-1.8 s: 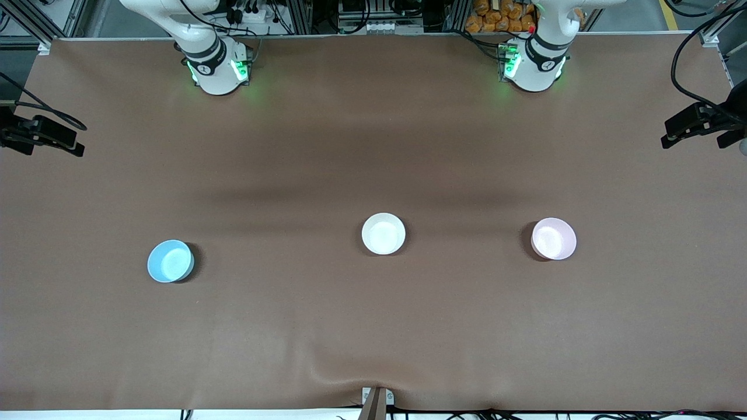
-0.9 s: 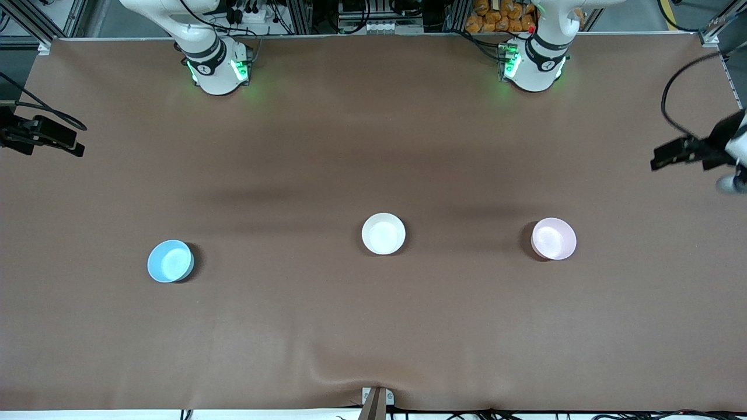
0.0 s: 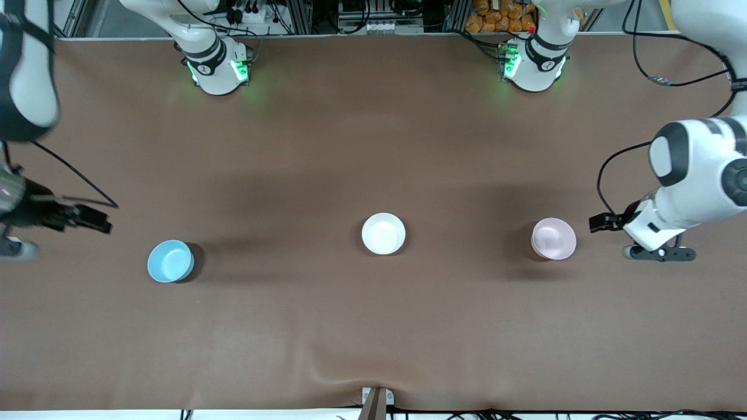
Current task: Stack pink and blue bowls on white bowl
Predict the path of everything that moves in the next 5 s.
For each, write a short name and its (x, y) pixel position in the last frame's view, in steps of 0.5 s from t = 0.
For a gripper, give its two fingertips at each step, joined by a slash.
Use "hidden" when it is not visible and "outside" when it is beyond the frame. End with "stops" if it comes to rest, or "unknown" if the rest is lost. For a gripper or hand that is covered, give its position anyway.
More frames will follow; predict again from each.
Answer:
blue bowl: (170, 261) (170, 261) (170, 261) (170, 261) (170, 261) (171, 261) (169, 267) (167, 267) (188, 260) (219, 254) (250, 245)
pink bowl: (553, 239) (553, 239) (553, 239) (550, 243) (547, 246) (539, 253) (478, 252) (418, 241) (394, 238) (378, 230) (383, 232)
robot's left gripper: (594, 230)/(630, 231) (574, 242)/(606, 244) (565, 246)/(590, 248) (563, 246)/(581, 247) (571, 247)/(572, 247) (561, 254)/(562, 254) (497, 253)/(498, 252) (436, 239)/(437, 239) (413, 235)/(414, 235) (398, 228)/(399, 228) (404, 231)/(405, 231)
robot's right gripper: (67, 228)/(109, 230) (115, 253)/(151, 254) (105, 261)/(138, 265) (123, 265)/(154, 268) (132, 264)/(162, 267) (148, 263)/(158, 264) (149, 266)/(150, 266) (146, 266)/(147, 266) (171, 255)/(172, 256) (202, 247)/(203, 248) (231, 238)/(232, 238)

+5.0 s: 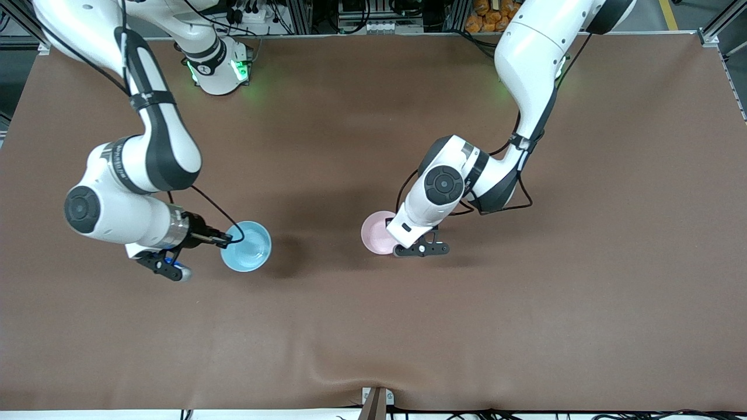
blue bowl: (246, 246) (290, 239) (315, 235) (354, 227) (379, 225) (385, 232) stops
robot's left gripper: (403, 231)/(404, 231) (403, 229)/(404, 229) (401, 240)/(423, 238) (462, 262)/(497, 256) (539, 268)/(576, 265) (574, 223)/(614, 221) (617, 150)/(666, 147) (633, 147)/(683, 145) (648, 148)/(698, 146) stops
robot's right gripper: (228, 238)/(229, 239) (274, 229)/(275, 230) (298, 225)/(299, 225) (338, 216)/(338, 217) (366, 212)/(367, 213) (369, 215)/(374, 219) (339, 220)/(359, 239) (242, 227)/(270, 244) (151, 224)/(179, 236) (87, 197)/(121, 202) (58, 185)/(100, 184)

